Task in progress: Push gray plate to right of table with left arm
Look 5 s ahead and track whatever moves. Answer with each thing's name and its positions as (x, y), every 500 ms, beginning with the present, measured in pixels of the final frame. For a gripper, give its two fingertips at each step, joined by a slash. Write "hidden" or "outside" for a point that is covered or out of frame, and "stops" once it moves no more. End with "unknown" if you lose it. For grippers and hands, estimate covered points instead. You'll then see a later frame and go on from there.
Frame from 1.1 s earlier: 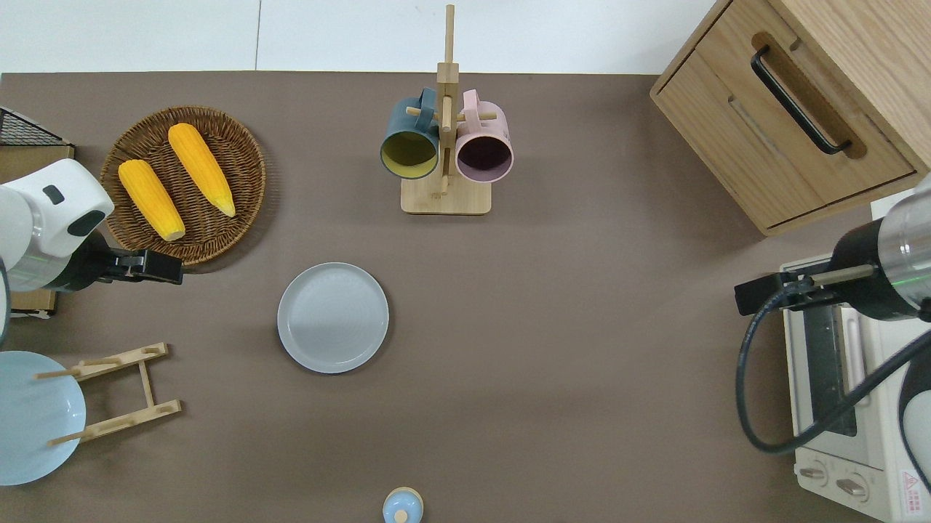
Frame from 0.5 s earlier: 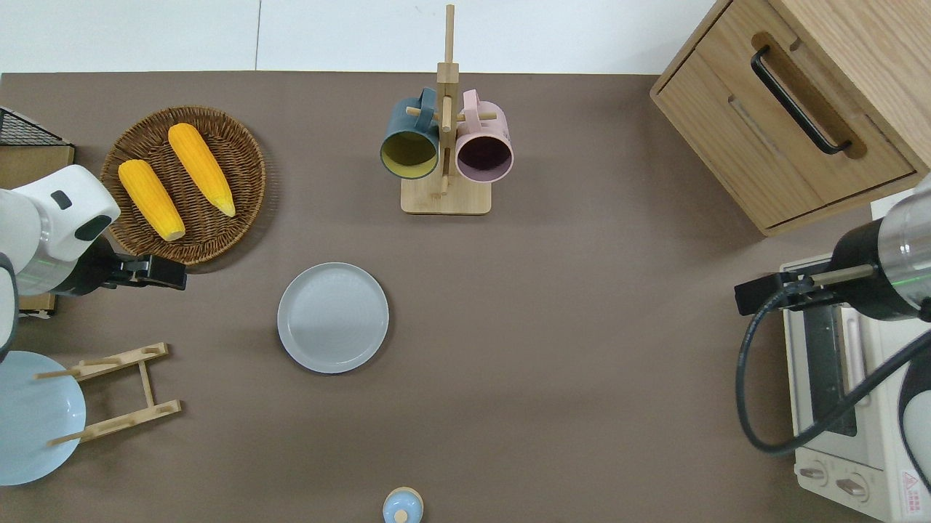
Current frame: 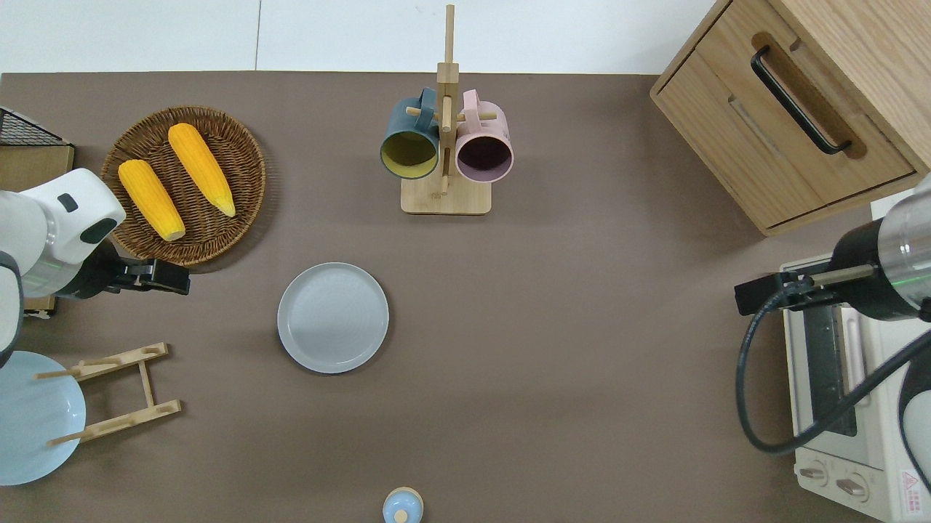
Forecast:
gray plate: (333, 317) (333, 317) (333, 317) (333, 317) (333, 317) (333, 317) (335, 319) (343, 323) (375, 329) (413, 334) (458, 340)
robot's left gripper: (185, 288)/(122, 288) (203, 299)/(141, 297) (231, 303)/(171, 304) (276, 310)/(220, 314) (293, 326)/(241, 329) (307, 334)/(257, 337) (292, 333)/(284, 333) (296, 331)/(293, 331) (326, 338)/(323, 338) (367, 346)/(365, 346) (413, 354)/(411, 355)

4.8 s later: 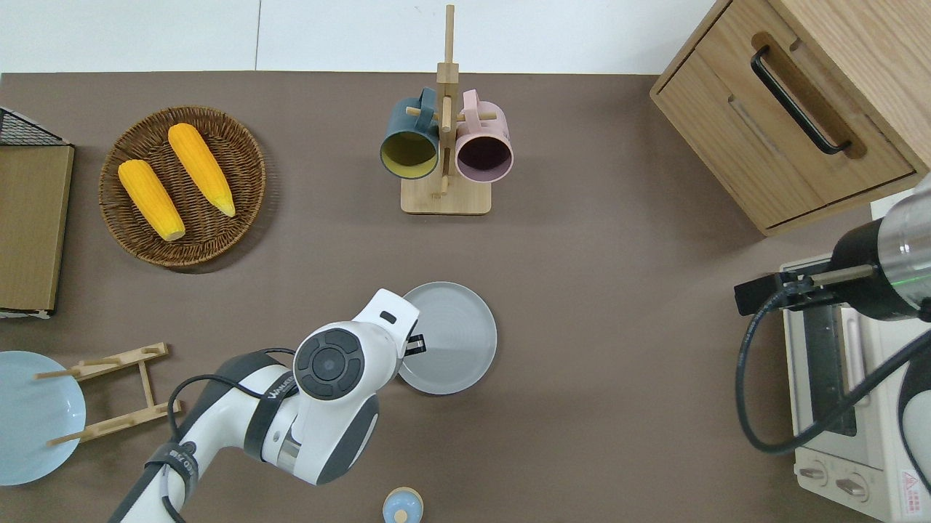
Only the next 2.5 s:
gray plate: (442, 337) (482, 343) (538, 349) stops
robot's left gripper: (395, 351)/(392, 351) (434, 357)/(431, 358) (490, 366)/(488, 367) (509, 360)/(475, 373) (471, 321)/(416, 337) (331, 253)/(265, 265)

